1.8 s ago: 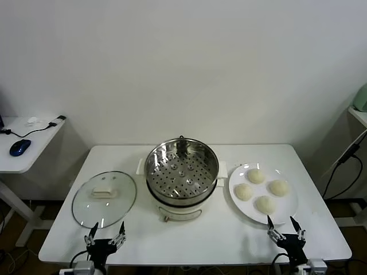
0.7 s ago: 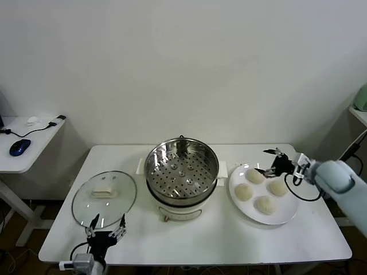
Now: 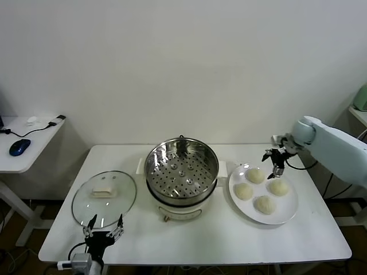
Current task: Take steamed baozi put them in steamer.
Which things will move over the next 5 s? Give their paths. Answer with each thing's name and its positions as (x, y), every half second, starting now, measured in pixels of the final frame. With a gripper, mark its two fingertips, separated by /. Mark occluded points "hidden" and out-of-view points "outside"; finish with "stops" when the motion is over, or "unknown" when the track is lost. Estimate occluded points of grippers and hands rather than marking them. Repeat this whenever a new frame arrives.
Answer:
white baozi: (256, 176) (256, 176) (255, 175) (247, 162) (219, 146) (191, 151) (186, 155) (183, 157) stops
robot's right gripper: (261, 163)/(266, 180) (255, 167)/(259, 183) (256, 168)/(259, 182) (242, 143)/(247, 158) (189, 143)/(204, 154) (177, 152)/(195, 157) (176, 156)/(192, 159) (177, 143)/(197, 150) (236, 138)/(250, 155) (248, 174)/(254, 193) (246, 181)/(249, 199)

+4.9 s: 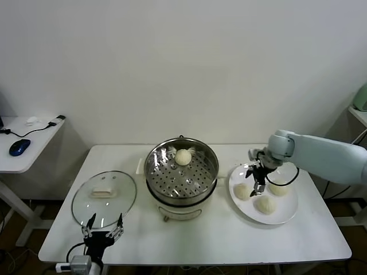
white baozi: (244, 192) (244, 192) (238, 176) (229, 149) (180, 156) (166, 171) (162, 172) stops
robot's left gripper: (95, 212)/(120, 211) (95, 213)/(121, 213) (98, 213)/(123, 213) (101, 210)/(126, 210) (101, 208)/(127, 209) (103, 208)/(128, 209) (102, 208)/(128, 208) (104, 206)/(129, 206) (103, 209)/(128, 209) stops
robot's right gripper: (247, 181)/(250, 199) (244, 184)/(246, 201) (242, 172)/(246, 187) (207, 138)/(211, 154) (172, 158)/(175, 174) (163, 165)/(165, 181) (169, 156)/(174, 175) (240, 157)/(248, 177) (266, 186)/(272, 206) (267, 194)/(272, 214) (265, 198)/(269, 214)

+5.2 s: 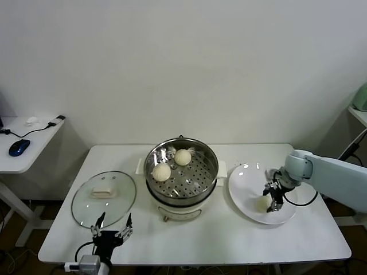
white baozi: (264, 204) (252, 175) (204, 154) (185, 181) (182, 184) (180, 186) stops
white baozi: hidden (279, 187) (279, 187) (279, 187) (279, 187) (279, 187) (279, 187) (279, 187) (279, 187) (278, 187) (259, 154)
robot's right gripper: (262, 196)/(267, 211) (239, 154)/(247, 167) (191, 159)/(208, 166) (175, 183)/(192, 186) (169, 183)/(192, 186) (210, 143)/(230, 154) (272, 158)/(284, 176) (279, 173)/(286, 192) (279, 180)/(284, 198) (278, 179)/(282, 193) (249, 141)/(253, 156)

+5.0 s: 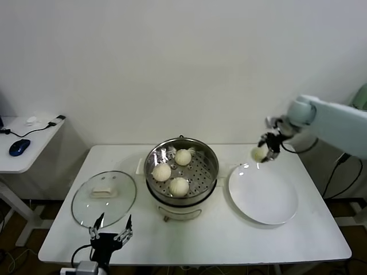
white baozi: (259, 154) (212, 154) (199, 165) (196, 171) stops
robot's left gripper: (103, 211)/(129, 213) (104, 208)/(131, 210) (103, 210)/(129, 211) (103, 210)/(129, 211) (101, 205)/(127, 205) (96, 194)/(122, 195) (88, 191)/(115, 193) (80, 190)/(105, 196) (92, 190)/(103, 201) (96, 182)/(102, 194) (96, 178)/(102, 190)
robot's right gripper: (249, 141)/(253, 156) (203, 147)/(207, 163) (199, 161)/(202, 177) (195, 161)/(199, 180) (199, 135)/(198, 155) (244, 109)/(230, 124) (280, 142)/(261, 150) (283, 179)/(263, 183) (273, 192)/(253, 195) (274, 198)/(254, 201) (275, 202)/(255, 204)

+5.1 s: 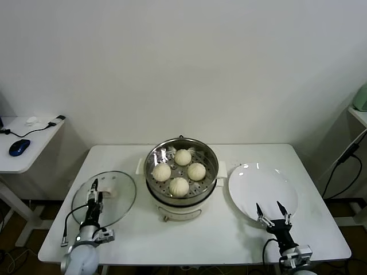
glass lid with white handle: (104, 199) (104, 199) (97, 196) (88, 184) (117, 170) (158, 166) (183, 164) (181, 167) stops
robot's left gripper: (97, 178)/(102, 190) (100, 183)/(101, 187) (96, 181)/(97, 182) (77, 164)/(78, 166) (110, 151)/(110, 152) (156, 146)/(156, 147) (180, 143)/(181, 145) (178, 147)/(179, 148) (177, 149)/(177, 151) (176, 147)/(179, 158) (144, 145)/(158, 160)
robot's right gripper: (275, 203)/(255, 205) (275, 206)/(254, 208) (279, 206)/(257, 208) (283, 201)/(261, 202) (281, 203)/(259, 205) (284, 206)/(262, 208) (288, 209)/(266, 210) (289, 208)/(267, 208) (289, 208)/(266, 208) (288, 207)/(265, 207) (289, 205)/(266, 205)

